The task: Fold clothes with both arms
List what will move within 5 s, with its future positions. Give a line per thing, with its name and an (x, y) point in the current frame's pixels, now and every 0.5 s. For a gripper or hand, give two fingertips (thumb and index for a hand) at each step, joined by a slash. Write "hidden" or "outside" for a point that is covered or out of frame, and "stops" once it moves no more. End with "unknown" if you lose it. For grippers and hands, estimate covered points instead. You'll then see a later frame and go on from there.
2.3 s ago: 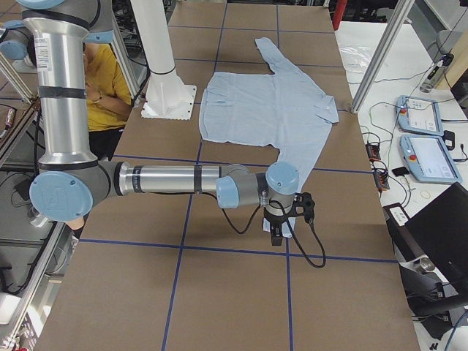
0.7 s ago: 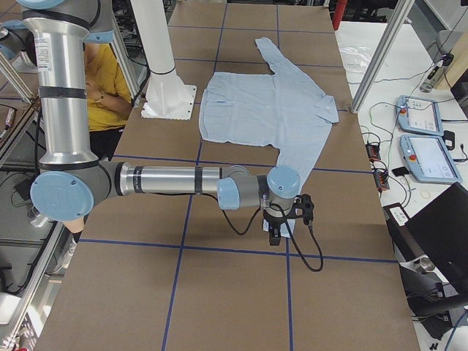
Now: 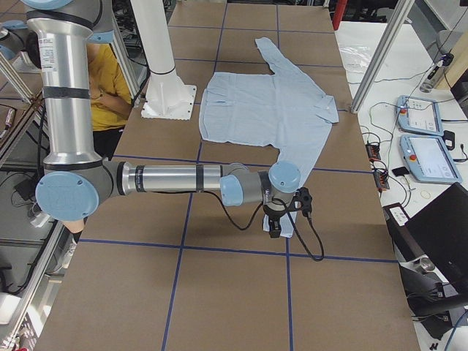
robot's right gripper: (270, 207)/(273, 231) (272, 199)/(276, 221) (274, 202)/(275, 223) (277, 208)/(272, 226) (274, 214)/(267, 231) (271, 215)/(265, 231) (269, 219)/(264, 232) (267, 223)/(266, 226) (271, 214)/(271, 215) (280, 174)/(279, 175) (283, 123)/(283, 123)

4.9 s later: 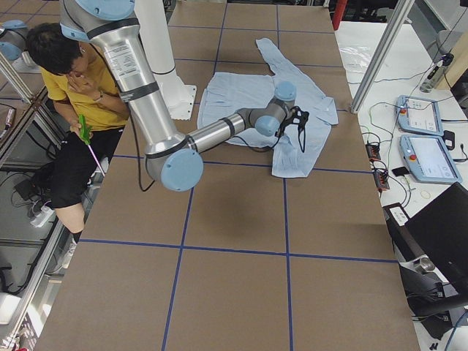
hand on the left: (85, 128)/(89, 135) (85, 128)/(89, 135) (85, 128)/(89, 135) (85, 128)/(89, 135) (85, 128)/(89, 135) (85, 128)/(89, 135) (85, 128)/(89, 135) (79, 117)/(81, 122) (71, 101)/(70, 104) (63, 84)/(58, 86) (61, 80)/(54, 81)
hand on the right: (82, 75)/(70, 74) (82, 75)/(70, 74) (82, 75)/(70, 74) (82, 75)/(71, 74) (83, 75)/(71, 74) (83, 75)/(71, 74) (83, 75)/(71, 74) (84, 88)/(74, 89) (85, 106)/(79, 112) (87, 125)/(84, 134) (88, 131)/(86, 142)
robot's left gripper: outside outside outside outside (272, 2)/(269, 7) (269, 18)/(267, 23) (266, 28)/(265, 33) (266, 34)/(264, 39) (264, 38)/(262, 42) (263, 40)/(263, 43) (266, 43)/(266, 43)
robot's right gripper: (282, 128)/(282, 129) (285, 98)/(285, 99) (286, 89)/(286, 90) (286, 85)/(285, 88) (286, 73)/(280, 84) (288, 74)/(280, 87) (290, 89)/(281, 102) (290, 94)/(281, 107) stops

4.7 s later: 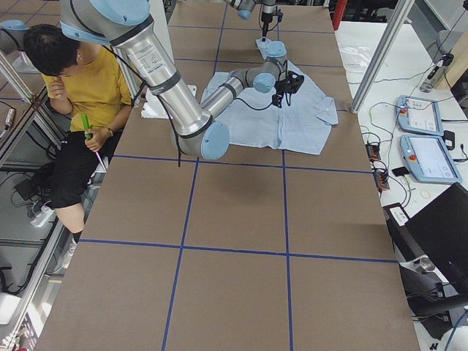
hand on the left: (61, 79)/(54, 80) (62, 80)/(55, 82) (64, 81)/(56, 82) (68, 82)/(58, 81) (70, 83)/(60, 82) (67, 83)/(59, 82) (65, 83)/(58, 84) (67, 86)/(60, 89) (78, 94)/(77, 101) (90, 102)/(95, 113) (97, 106)/(104, 120)
robot's left gripper: (263, 42)/(263, 43) (270, 44)/(270, 44) (277, 57)/(277, 57) (278, 84)/(278, 84) (275, 103)/(275, 103) (271, 99)/(275, 100) (268, 82)/(271, 83) (274, 71)/(275, 73) stops
robot's right gripper: (289, 94)/(280, 107) (288, 97)/(279, 110) (289, 108)/(281, 122) (290, 121)/(282, 136) (288, 125)/(280, 140) (284, 124)/(276, 138) (256, 118)/(247, 132) (225, 125)/(214, 137) (216, 131)/(206, 142) (212, 134)/(204, 142) (210, 136)/(204, 142)

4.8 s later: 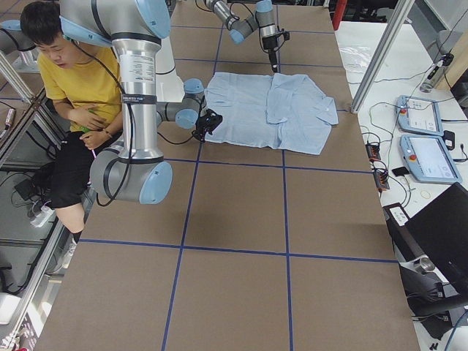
light blue shirt: (267, 112) (267, 112) (268, 112) (268, 112) (269, 112) (269, 112) (269, 111) (269, 110) (268, 109) (275, 109) (285, 110)
hand on the left: (97, 107)/(105, 121) (98, 105)/(103, 118) (98, 103)/(101, 116) (96, 106)/(98, 118) (91, 113)/(95, 124) (86, 121)/(92, 130) (84, 125)/(89, 134) (83, 126)/(88, 135) stops
hand on the right: (83, 135)/(83, 143) (82, 133)/(82, 142) (80, 132)/(81, 141) (80, 132)/(81, 142) (82, 134)/(82, 144) (84, 136)/(83, 145) (86, 138)/(84, 147) stops
robot's left gripper: (275, 71)/(276, 74) (275, 71)/(276, 73) (266, 68)/(268, 71) (239, 64)/(240, 69) (221, 71)/(223, 77) (217, 75)/(218, 80) (217, 78)/(217, 78) (215, 77)/(215, 77) (212, 65)/(212, 65) (235, 50)/(235, 50) (267, 48)/(267, 48)
robot's right gripper: (210, 135)/(204, 142) (207, 139)/(206, 139) (207, 136)/(207, 136) (210, 135)/(210, 135) (210, 135)/(210, 135) (210, 135)/(210, 135) (210, 134)/(210, 134) (211, 134)/(210, 134) (209, 127)/(209, 127) (223, 115)/(222, 115) (249, 119)/(249, 119)

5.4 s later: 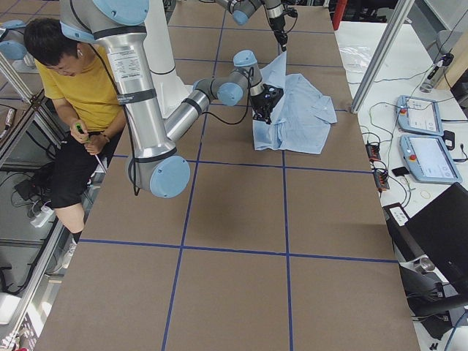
green-handled reacher stick: (88, 144) (88, 144) (88, 144) (88, 144) (88, 144) (88, 143) (88, 143) (85, 148) (79, 160) (73, 169) (68, 172)
hand on the left: (86, 129)/(87, 138) (86, 129)/(87, 138) (85, 129)/(87, 137) (85, 129)/(86, 137) (84, 129)/(86, 137) (84, 128)/(86, 136) (85, 126)/(87, 134) (82, 131)/(83, 139) (75, 144)/(74, 153) (66, 152)/(66, 162) (59, 154)/(61, 165)
robot's left gripper: (283, 51)/(283, 51) (300, 63)/(300, 63) (310, 70)/(310, 70) (312, 72)/(312, 72) (311, 73)/(311, 73) (311, 73)/(311, 73) (309, 69)/(314, 73) (311, 64)/(317, 68) stops
robot's right gripper: (268, 123)/(268, 123) (292, 131)/(292, 131) (306, 143)/(306, 143) (311, 151)/(311, 151) (311, 153)/(311, 153) (311, 154)/(311, 154) (315, 141)/(310, 151) (295, 135)/(286, 149) (273, 136)/(262, 148) (271, 138)/(260, 150) (268, 142)/(263, 148)

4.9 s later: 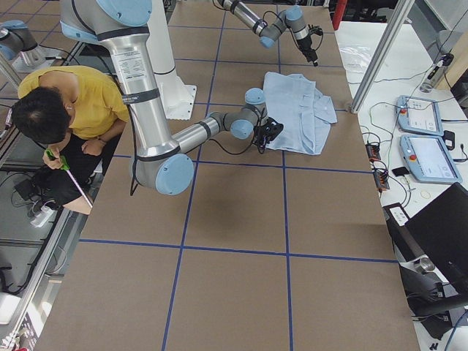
light blue shirt: (296, 114) (296, 114) (275, 119) (252, 124) (238, 127) (238, 127) (238, 127) (240, 126) (250, 118) (260, 113) (270, 108)
green-handled reacher stick: (67, 172) (71, 174) (71, 177) (71, 181) (72, 185) (77, 187) (80, 187) (82, 185) (85, 184) (82, 182) (78, 179)
hand on the left: (58, 154)/(60, 165) (66, 158)/(66, 169) (66, 163)/(65, 173) (64, 168)/(63, 178) (67, 173)/(65, 183) (74, 176)/(72, 187) (79, 177)/(77, 188) (82, 175)/(80, 185) (86, 174)/(84, 184) (82, 167)/(80, 177) (78, 160)/(75, 170)
hand on the right: (83, 144)/(84, 152) (83, 141)/(83, 149) (78, 152)/(76, 161) (72, 165)/(69, 175) (71, 173)/(67, 184) (77, 173)/(75, 185) (81, 172)/(80, 184) (82, 171)/(83, 184) (86, 170)/(87, 184) (82, 166)/(80, 179) (77, 162)/(72, 174)
robot's left gripper: (310, 63)/(316, 67) (310, 62)/(316, 66) (310, 61)/(316, 65) (306, 58)/(311, 60) (290, 53)/(295, 54) (265, 67)/(272, 68) (251, 83)/(257, 87) (255, 89)/(258, 90) (277, 79)/(277, 79) (312, 73)/(312, 73) (323, 71)/(323, 71)
robot's right gripper: (269, 141)/(262, 149) (264, 142)/(264, 143) (243, 136)/(243, 136) (203, 128)/(203, 128) (175, 119)/(170, 122) (214, 116)/(201, 126) (254, 120)/(242, 133) (258, 121)/(246, 135) (259, 121)/(246, 134) (259, 120)/(247, 134) (261, 116)/(248, 130)

